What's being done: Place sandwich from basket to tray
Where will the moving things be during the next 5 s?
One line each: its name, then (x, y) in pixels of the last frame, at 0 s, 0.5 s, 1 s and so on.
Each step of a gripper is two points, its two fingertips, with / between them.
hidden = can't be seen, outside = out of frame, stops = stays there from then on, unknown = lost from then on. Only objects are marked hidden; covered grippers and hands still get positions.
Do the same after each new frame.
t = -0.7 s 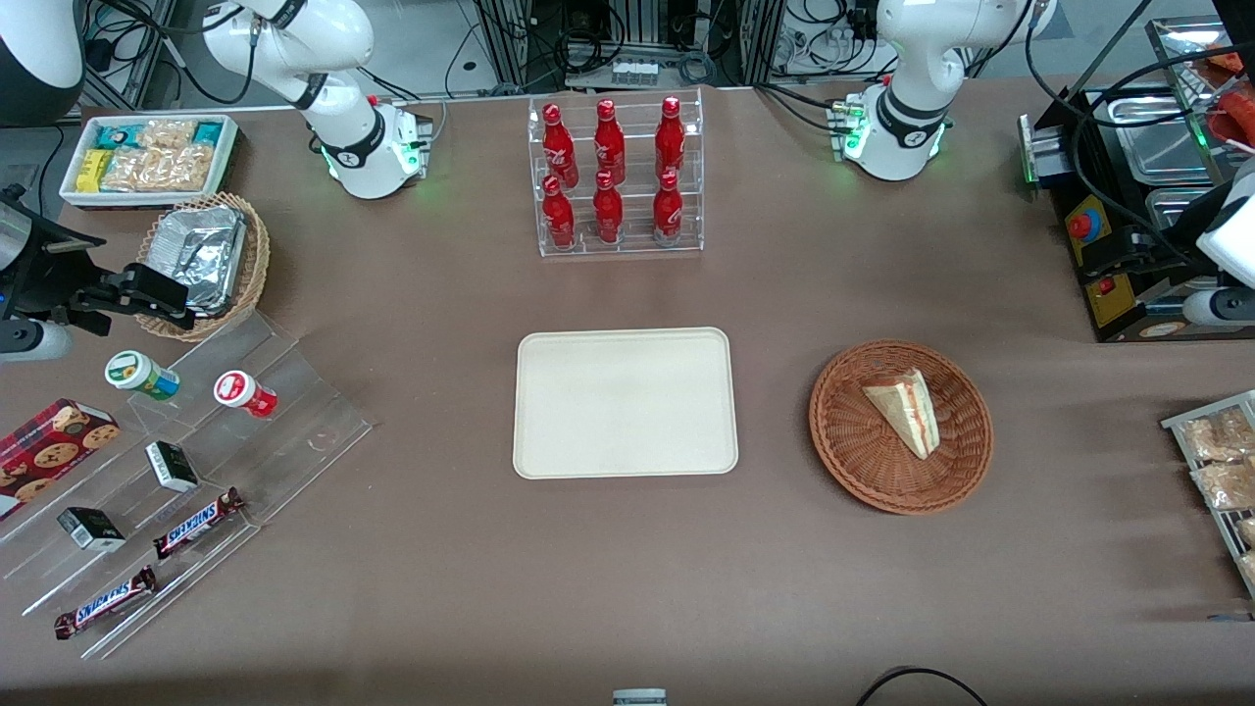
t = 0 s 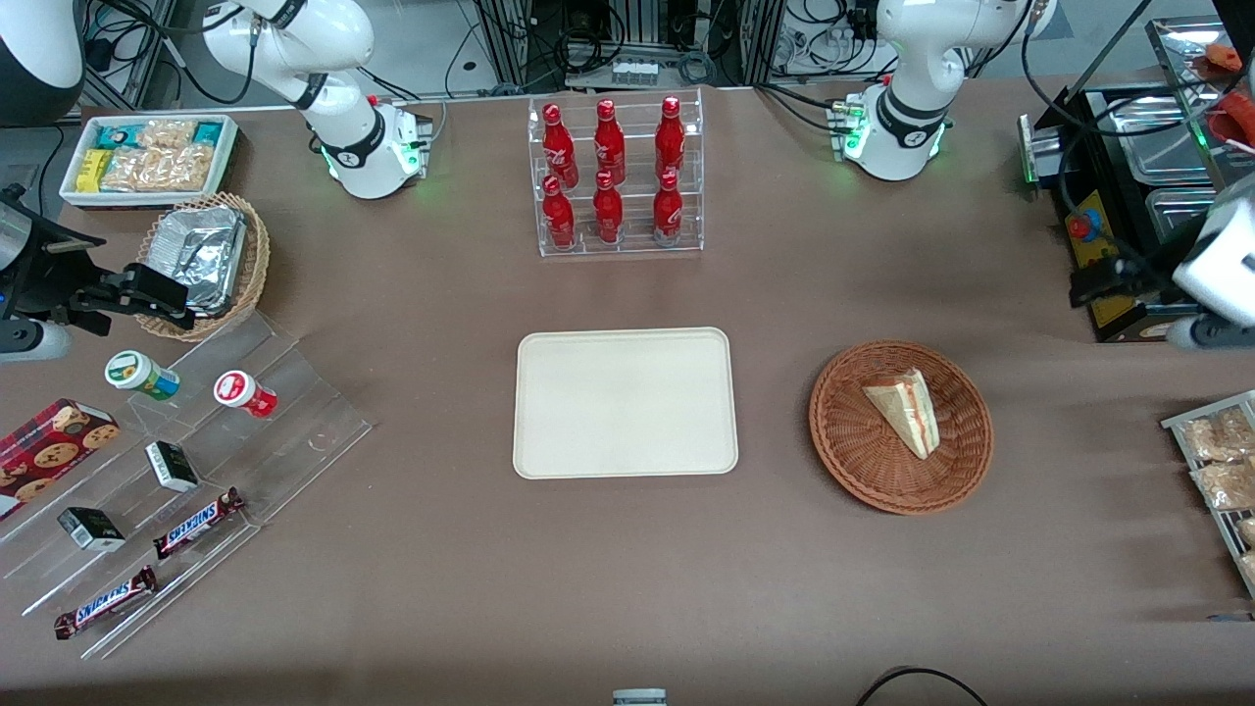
triangular sandwich: (904, 410) (904, 410) (904, 410) (904, 410) (904, 410) (904, 410) (897, 411) (877, 415) (848, 416) (747, 399) (671, 383)
gripper: (1073, 302)/(1155, 298) (1011, 387)/(1076, 363) (955, 438)/(1005, 403) (921, 439)/(964, 405) (900, 422)/(942, 390) (894, 410)/(933, 378) (896, 399)/(913, 386) (911, 397)/(921, 390) (842, 390)/(850, 385) (719, 372)/(728, 369) (659, 356)/(668, 354)

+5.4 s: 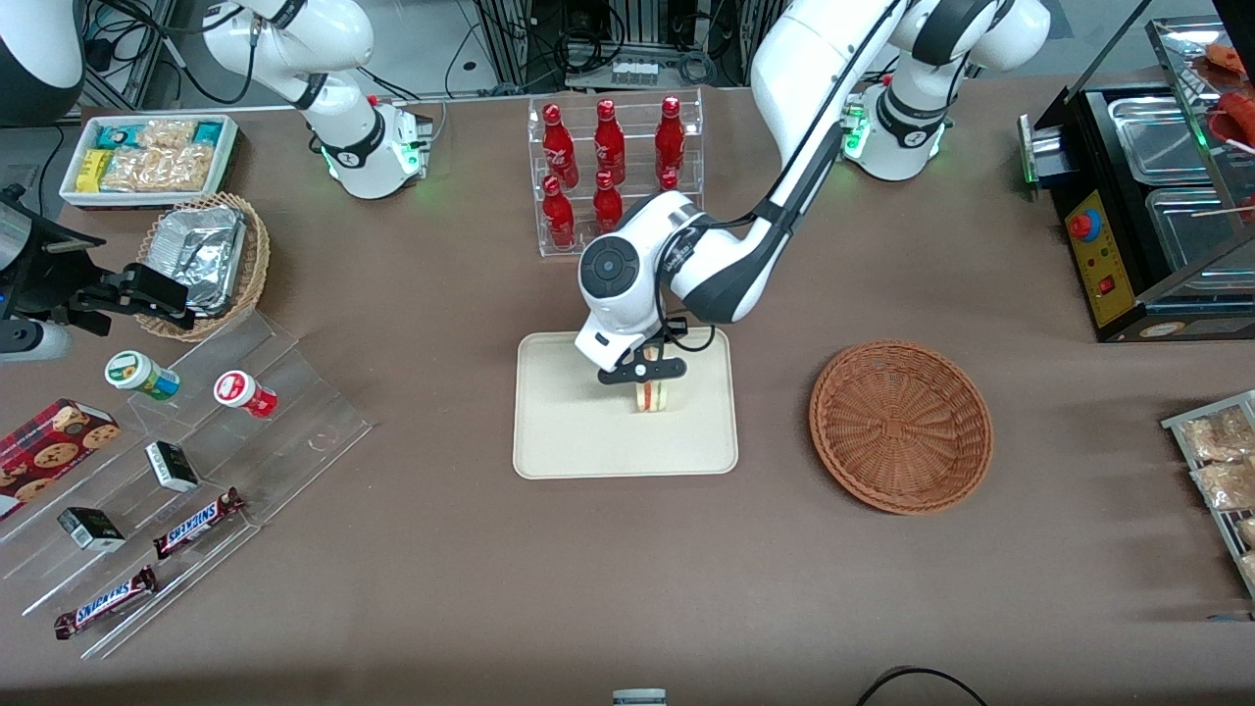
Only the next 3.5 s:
gripper: (648, 347)/(655, 345) (646, 344)/(654, 343) (644, 354)/(652, 353) (638, 359)/(659, 356) (652, 379)/(710, 363) (778, 356)/(846, 336) (921, 345)/(995, 331) (1028, 323)/(1107, 319)

